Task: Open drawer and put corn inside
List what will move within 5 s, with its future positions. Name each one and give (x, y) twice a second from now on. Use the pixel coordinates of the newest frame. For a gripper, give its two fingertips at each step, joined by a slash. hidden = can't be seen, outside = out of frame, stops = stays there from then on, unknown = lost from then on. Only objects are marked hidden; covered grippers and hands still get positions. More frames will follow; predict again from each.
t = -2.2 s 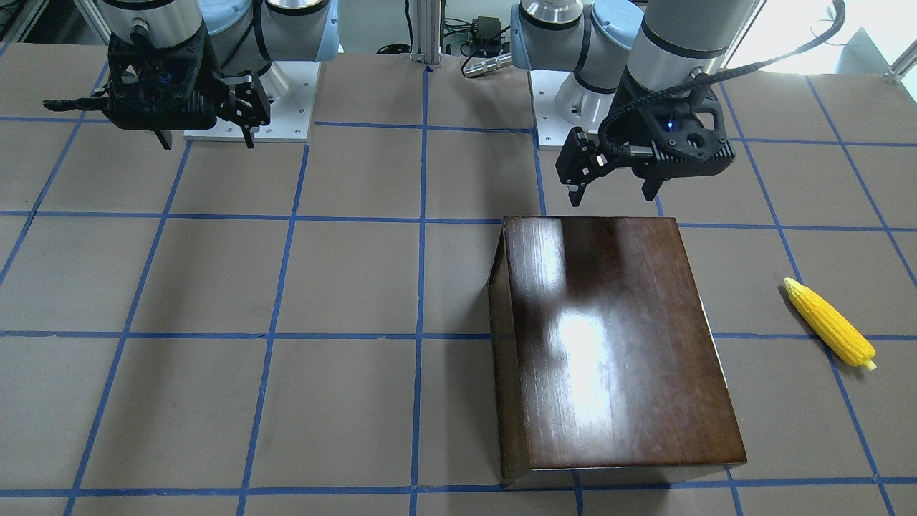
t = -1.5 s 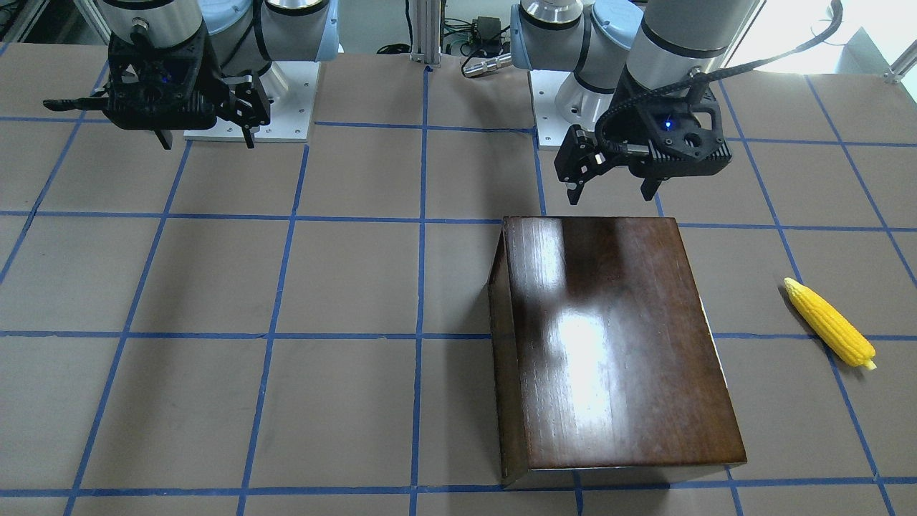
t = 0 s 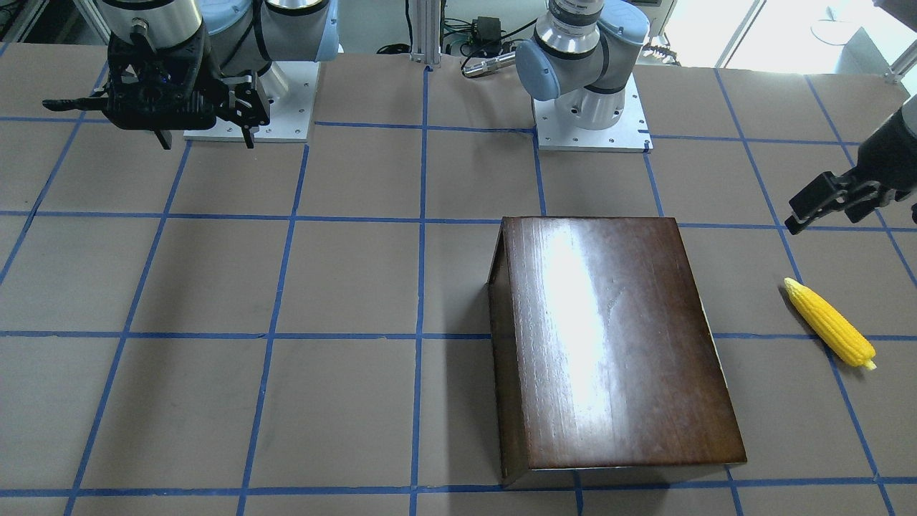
robot's left gripper: (845, 221)/(788, 231) (845, 275)/(790, 278) (830, 329)/(781, 328) (787, 354)/(746, 348) (755, 358)/(718, 349) (740, 359)/(704, 350) (733, 361)/(698, 352) (727, 360)/(693, 352) (727, 360)/(693, 352) (734, 357)/(700, 350) (742, 355)/(706, 348)

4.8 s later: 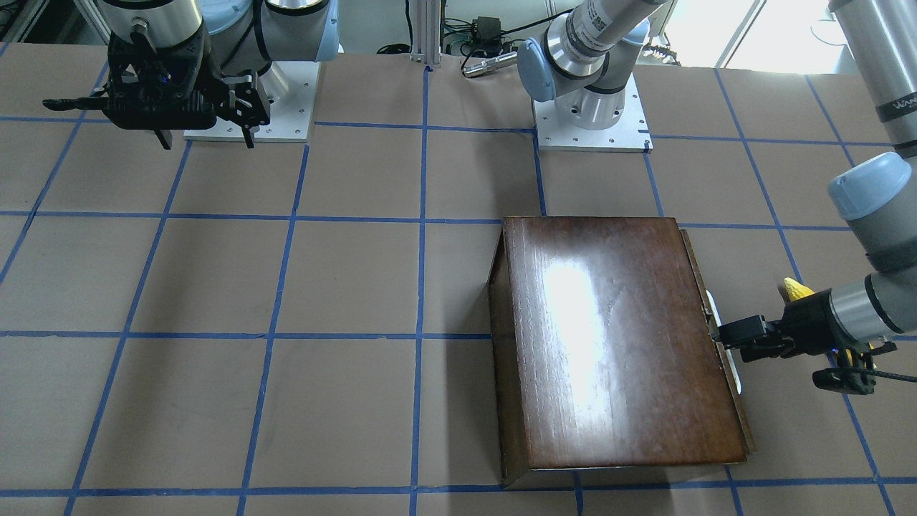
wooden drawer with pale interior: (668, 345) (681, 345) (693, 345) (704, 345) (716, 345) (727, 345) (736, 345) stops
robot's left gripper: (738, 356)/(703, 349) (751, 352)/(717, 346) (764, 347)/(729, 343) (775, 342)/(739, 338) (789, 336)/(753, 334) (796, 334)/(761, 333) (808, 327)/(773, 327) (822, 321)/(785, 322) (865, 296)/(821, 298) (903, 303)/(855, 310) (895, 328)/(847, 332)

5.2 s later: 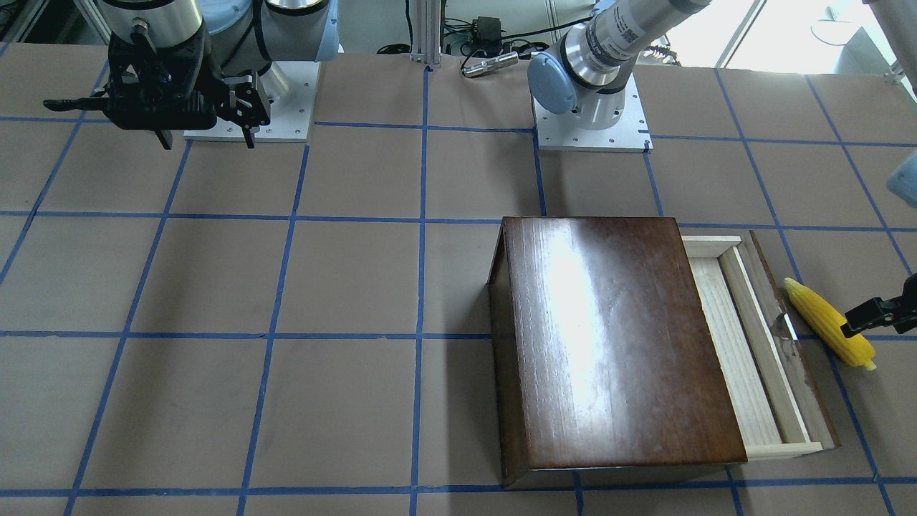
yellow corn cob: (830, 322) (830, 322) (830, 322) (833, 323) (845, 320) (860, 313) (875, 307) (860, 304) (823, 305) (786, 306) (767, 311)
robot's left gripper: (890, 329)/(843, 332) (867, 332)/(824, 335) (850, 337)/(809, 338) (842, 339)/(812, 340) (831, 340)/(825, 340) (830, 340)/(828, 340) (852, 334)/(850, 334) (859, 321)/(856, 321) (804, 321)/(801, 321) (762, 335)/(759, 335) (744, 337)/(741, 336)

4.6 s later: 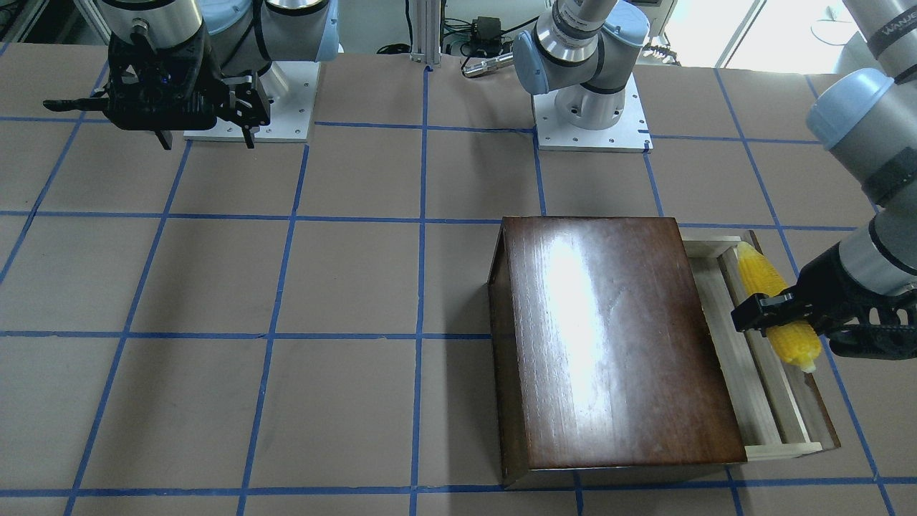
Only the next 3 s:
yellow corn cob: (778, 307) (763, 312) (752, 319) (747, 332) (744, 340) stops
robot's left gripper: (755, 336)/(752, 336) (744, 336)/(739, 336) (773, 334)/(726, 331) (786, 327)/(730, 324) (768, 276)/(709, 279) (691, 222)/(622, 224) (653, 208)/(583, 207)

